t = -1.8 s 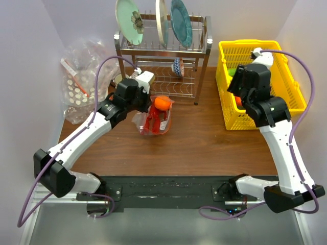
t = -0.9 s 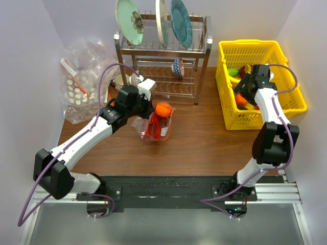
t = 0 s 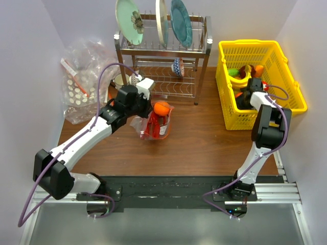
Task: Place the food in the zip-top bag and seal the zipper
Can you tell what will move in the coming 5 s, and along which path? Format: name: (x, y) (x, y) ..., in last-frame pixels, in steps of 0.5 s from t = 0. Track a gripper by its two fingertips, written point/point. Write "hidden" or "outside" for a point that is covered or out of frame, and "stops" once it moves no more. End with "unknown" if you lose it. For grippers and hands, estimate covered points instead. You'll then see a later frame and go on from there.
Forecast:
clear zip-top bag with orange zipper: (153, 121) (152, 121) (152, 120) (152, 120) (152, 120) (155, 119) (161, 118) (162, 119) (162, 120) stops
orange: (162, 108) (161, 107) (161, 107) (161, 107) (162, 106) (164, 104) (169, 104) stops
red toy lobster: (155, 123) (154, 123) (154, 122) (154, 122) (154, 122) (158, 123) (163, 124) stops
dark green avocado: (242, 108) (246, 96) (239, 83) (182, 105) (166, 117) (164, 121) (170, 118) (172, 116) stops
robot's left gripper: (152, 108)/(152, 108) (152, 107)/(152, 107) (151, 107)/(151, 107) (151, 107)/(151, 107) (155, 104)/(155, 104) (162, 108)/(162, 108) (165, 105)/(165, 105) (166, 104)/(166, 104) (166, 104)/(166, 104) stops
robot's right gripper: (235, 106)/(240, 113) (246, 91)/(253, 99) (239, 74)/(247, 80) (173, 105)/(179, 103) (154, 126)/(161, 125) (154, 118)/(165, 119) (167, 115)/(179, 115) (170, 122)/(180, 121) (170, 121)/(184, 120) (170, 115)/(182, 116) (169, 113)/(181, 116)

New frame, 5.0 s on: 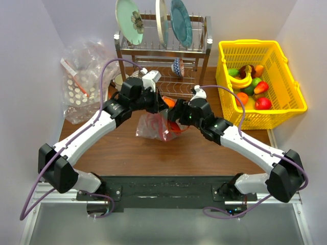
clear zip-top bag with orange zipper: (161, 121) (160, 121) (160, 120) (160, 119) (162, 119) (164, 119) (170, 111) (169, 121) (168, 123) (179, 126) (176, 123)
orange: (168, 105) (169, 104) (170, 104) (171, 104) (171, 104) (171, 105) (175, 98) (172, 106) (173, 108) (178, 109) (177, 107)
red toy lobster: (162, 124) (162, 124) (162, 124) (163, 124) (165, 124) (167, 125) (172, 116) (174, 124) (172, 126) (182, 129) (178, 126)
dark green avocado: (171, 114) (170, 114) (169, 115) (169, 115) (170, 114) (171, 113) (172, 106) (167, 117) (165, 120) (173, 123) (169, 119)
robot's left gripper: (168, 106)/(168, 106) (168, 107)/(168, 107) (165, 106)/(165, 106) (167, 106)/(167, 106) (167, 106)/(167, 106) (165, 107)/(165, 107) (150, 99)/(150, 99) (140, 98)/(153, 103) (155, 105)/(168, 111) (156, 115)/(168, 120) (156, 117)/(164, 120)
robot's right gripper: (168, 114)/(181, 116) (163, 115)/(173, 115) (153, 128)/(162, 125) (166, 122)/(176, 119) (175, 124)/(188, 121) (184, 120)/(185, 120) (186, 101)/(186, 101) (178, 109)/(178, 109) (177, 110)/(177, 110) (179, 111)/(179, 111) (181, 108)/(181, 108)

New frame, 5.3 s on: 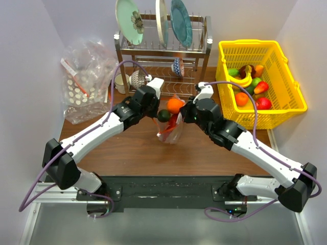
clear zip-top bag with orange zipper: (170, 120) (166, 120) (166, 119) (165, 119) (161, 119) (160, 119) (160, 118) (163, 118) (161, 118) (159, 116) (158, 114)
orange: (175, 106) (171, 107) (170, 106) (166, 103) (162, 104) (160, 106) (161, 104) (163, 103) (163, 103) (162, 102) (160, 101)
red toy lobster: (172, 124) (166, 126) (166, 127) (166, 126) (163, 127) (162, 128) (162, 127) (166, 127) (164, 128) (164, 125) (164, 121)
dark green avocado: (163, 116) (162, 117) (163, 117) (160, 117) (157, 118) (157, 119) (158, 117) (160, 115) (157, 116) (155, 116) (154, 115)
robot's left gripper: (157, 109)/(157, 109) (158, 110)/(158, 110) (153, 106)/(162, 110) (157, 97)/(165, 101) (159, 99)/(159, 99) (159, 99)/(159, 99) (161, 97)/(161, 97) (162, 97)/(162, 97) stops
robot's right gripper: (180, 109)/(181, 109) (171, 114)/(178, 114) (176, 109)/(176, 109) (167, 102)/(168, 102) (166, 109)/(174, 106) (164, 113)/(164, 113) (155, 118)/(155, 117) (160, 120)/(161, 120) (162, 113)/(162, 113) (156, 112)/(156, 112) (162, 114)/(162, 114)

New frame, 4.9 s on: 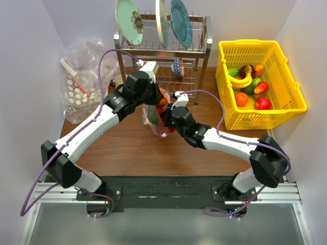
clear zip-top bag with orange zipper: (158, 114) (161, 114) (164, 115) (159, 115) (163, 115) (159, 117) (156, 121) stops
orange: (160, 101) (162, 101) (164, 102) (161, 103) (162, 102) (159, 104) (157, 108) stops
red toy lobster: (164, 121) (167, 122) (169, 124) (165, 124) (167, 122) (163, 124) (159, 128) stops
dark green avocado: (154, 115) (157, 116) (159, 118) (155, 119) (157, 120) (153, 121) (149, 124) stops
orange: (242, 100) (242, 100) (242, 100) (242, 100) (242, 100) (242, 100) (242, 100) (242, 100) (241, 100) (247, 86) (227, 79)
robot's left gripper: (163, 96)/(163, 96) (163, 96)/(163, 96) (166, 94)/(166, 94) (163, 95)/(163, 95) (160, 95)/(160, 95) (158, 96)/(158, 96) (157, 103)/(157, 103) stops
robot's right gripper: (161, 114)/(161, 114) (165, 115)/(165, 115) (162, 113)/(162, 113) (162, 116)/(162, 116) (197, 87)/(197, 87) (247, 77)/(247, 77) (239, 89)/(254, 97) (237, 90)/(251, 98) (237, 96)/(246, 102) (247, 80)/(258, 88) (223, 72)/(234, 77)

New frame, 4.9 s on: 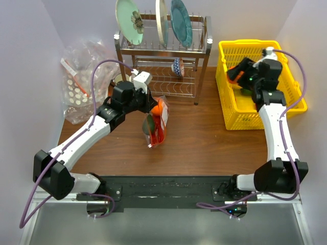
clear zip-top bag with orange zipper: (156, 121) (155, 121) (155, 118) (160, 116) (158, 116) (157, 117) (158, 117) (154, 122) (155, 130) (154, 121) (155, 118)
orange: (157, 108) (156, 107) (155, 103) (159, 103) (160, 104) (160, 104) (158, 104) (152, 109) (146, 126) (145, 116) (148, 112)
red toy lobster: (158, 128) (157, 128) (157, 127) (164, 125) (161, 126) (160, 127) (160, 126) (160, 126) (162, 128) (158, 121) (160, 120)
dark green avocado: (149, 125) (148, 125) (148, 123) (153, 122) (152, 122) (151, 122) (151, 122) (153, 127) (164, 133) (154, 128) (152, 125)
orange: (235, 75) (166, 110) (155, 118) (161, 118) (158, 120) (157, 121) (157, 121) (152, 126) (158, 139) (145, 126) (145, 122)
robot's left gripper: (157, 102)/(157, 102) (155, 101)/(155, 101) (156, 100)/(156, 100) (158, 98)/(158, 98) (160, 97)/(160, 97) (160, 98)/(160, 98) (159, 99)/(160, 99) (149, 96)/(160, 99) (131, 98)/(146, 102) (128, 121)/(141, 124) (129, 143)/(138, 142)
robot's right gripper: (228, 72)/(240, 78) (161, 115)/(169, 110) (149, 124)/(158, 118) (154, 117)/(167, 113) (160, 116)/(173, 112) (165, 120)/(170, 118) (168, 124)/(168, 124) (166, 123)/(166, 123) (164, 123)/(164, 123) (158, 109)/(158, 109) (155, 107)/(155, 107)

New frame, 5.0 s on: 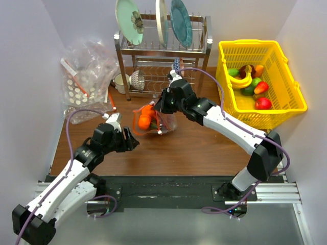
clear zip-top bag with orange zipper: (155, 118) (155, 118) (154, 118) (143, 109) (152, 114) (151, 114) (149, 118) (148, 127) (151, 130) (148, 126) (147, 124)
orange: (148, 112) (148, 112) (147, 112) (136, 97) (147, 103) (153, 102) (153, 104) (151, 112) (155, 115) (148, 112) (142, 109)
red toy lobster: (160, 120) (160, 120) (158, 120) (148, 111) (152, 120) (151, 121) (152, 126) (157, 135) (160, 137) (157, 135) (154, 132)
dark green avocado: (152, 125) (152, 125) (150, 125) (137, 115) (147, 118) (146, 117) (145, 121) (146, 131) (148, 133) (145, 131) (142, 129)
orange: (145, 121) (144, 121) (143, 122) (141, 102) (148, 107) (153, 107) (156, 111) (157, 120) (160, 122) (155, 119) (151, 117)
robot's left gripper: (129, 143)/(138, 142) (129, 135)/(137, 133) (133, 132)/(135, 131) (134, 100)/(134, 100) (142, 104)/(142, 104) (150, 108)/(150, 108) (152, 105)/(152, 105) (158, 124)/(158, 124) (161, 125)/(169, 128) (152, 131)/(157, 141) (146, 140)/(151, 148)
robot's right gripper: (155, 107)/(155, 107) (154, 107)/(155, 107) (153, 108)/(153, 108) (153, 101)/(153, 100) (151, 107)/(152, 107) (148, 116)/(149, 116) (156, 119)/(156, 119) (166, 138)/(167, 138) (167, 134)/(167, 134) (165, 130)/(165, 130) (161, 127)/(161, 127)

